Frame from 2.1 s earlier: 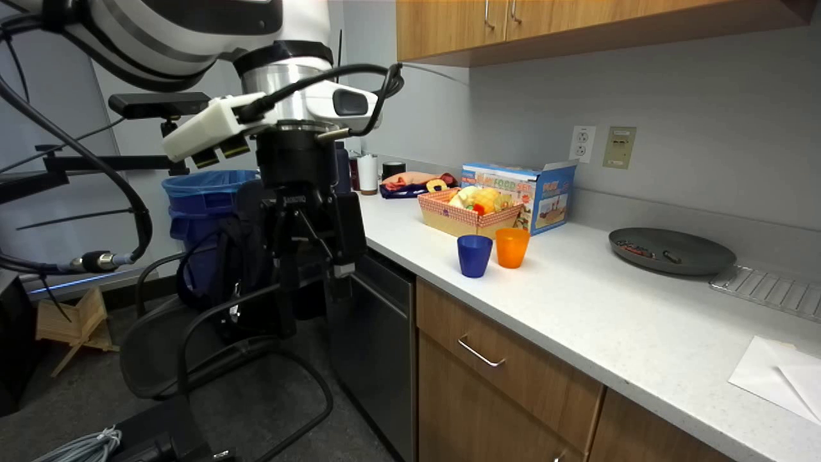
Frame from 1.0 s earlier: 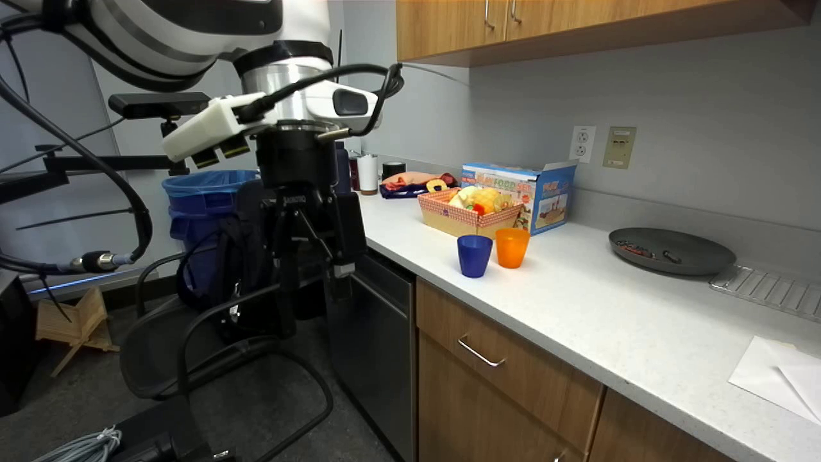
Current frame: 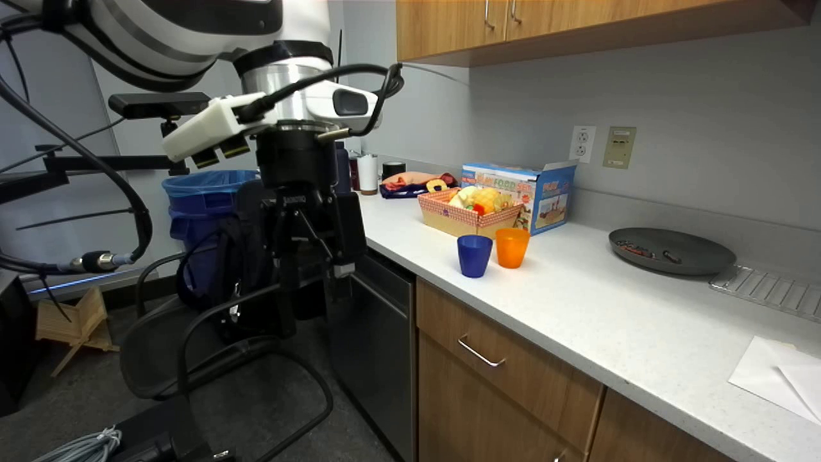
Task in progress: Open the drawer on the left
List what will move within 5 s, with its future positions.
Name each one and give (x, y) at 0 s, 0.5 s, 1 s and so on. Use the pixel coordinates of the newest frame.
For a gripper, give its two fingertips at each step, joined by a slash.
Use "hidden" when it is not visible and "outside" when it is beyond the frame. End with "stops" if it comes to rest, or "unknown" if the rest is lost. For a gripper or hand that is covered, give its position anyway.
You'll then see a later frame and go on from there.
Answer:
gripper: (343, 297)/(296, 288) (343, 297)/(296, 288) (343, 297)/(296, 288) (343, 297)/(296, 288) (343, 297)/(296, 288) (343, 297)/(296, 288) (361, 289)/(317, 276) (401, 283)/(363, 263) (432, 296)/(404, 269) (446, 312)/(423, 282) (451, 322)/(432, 288)

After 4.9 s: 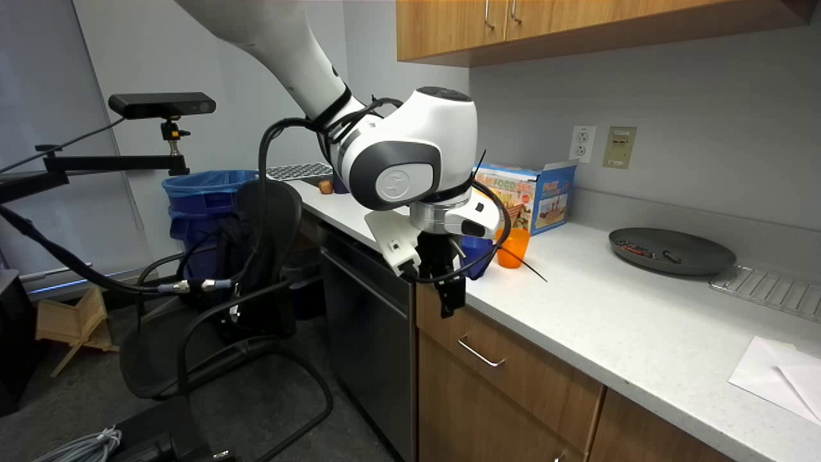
gripper: (447, 315)/(426, 283) (470, 360)/(458, 320) (491, 396)/(486, 353) (484, 398)/(481, 356) (455, 380)/(458, 342) (448, 404)/(453, 364) (445, 384)/(454, 345) (445, 363)/(455, 324) (456, 379)/(468, 339) (480, 402)/(494, 359) (469, 396)/(483, 355)

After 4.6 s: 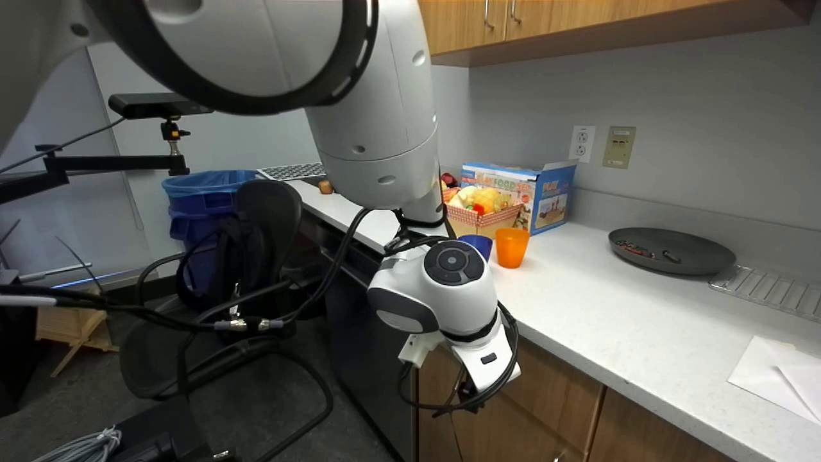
gripper: (479, 402)/(493, 360) (468, 394)/(481, 353) (468, 398)/(480, 358) (465, 405)/(477, 364) (453, 407)/(464, 364) (449, 375)/(454, 328) (452, 360)/(455, 312) (465, 348)/(470, 302) (467, 353)/(474, 309) (471, 363)/(481, 321) (473, 368)/(484, 328)

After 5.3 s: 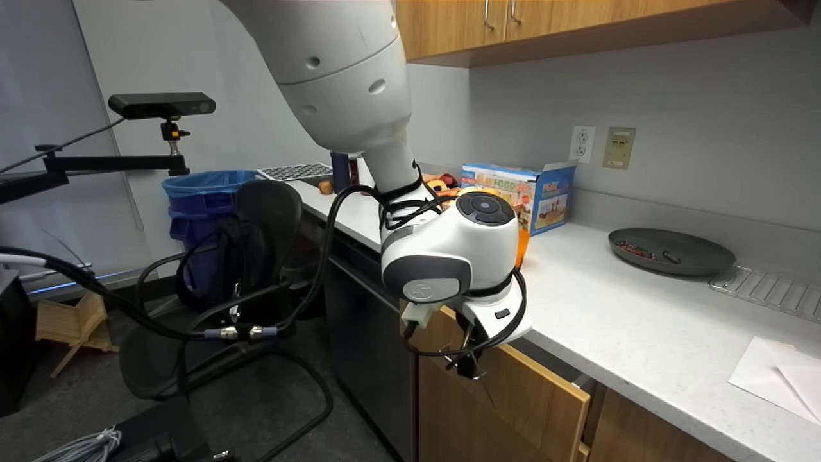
wooden drawer with metal handle: (493, 370) (487, 373) (474, 378) (455, 385) (439, 388) (430, 390) stops
gripper: (470, 372)/(482, 333) (459, 382)/(472, 343) (431, 404)/(445, 362) (391, 432)/(407, 387) (344, 458)/(366, 412) outside/(346, 425) (345, 451)/(367, 406) (371, 392)/(386, 353) (396, 330)/(402, 291) (400, 312)/(401, 271) (400, 312)/(401, 270)

